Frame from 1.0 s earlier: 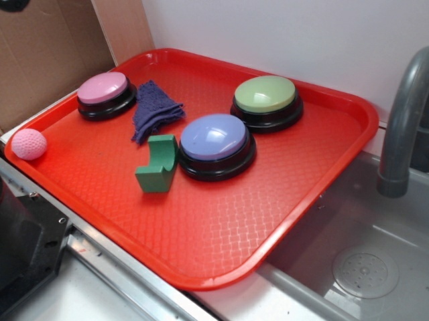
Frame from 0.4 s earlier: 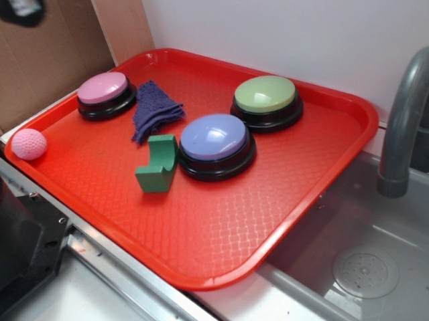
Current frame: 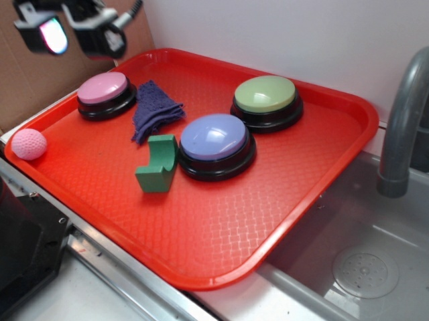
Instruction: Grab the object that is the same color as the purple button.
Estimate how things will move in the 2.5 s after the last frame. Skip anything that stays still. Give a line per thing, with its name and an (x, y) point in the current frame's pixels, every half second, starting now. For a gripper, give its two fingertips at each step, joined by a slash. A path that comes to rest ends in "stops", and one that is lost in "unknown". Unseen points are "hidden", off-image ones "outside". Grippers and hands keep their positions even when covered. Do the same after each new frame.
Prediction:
robot's right gripper: (62, 51)/(109, 52) (93, 85)/(142, 74) (117, 116)/(161, 100) (136, 122)/(176, 106) (148, 117)/(175, 107) (152, 113)/(173, 108)

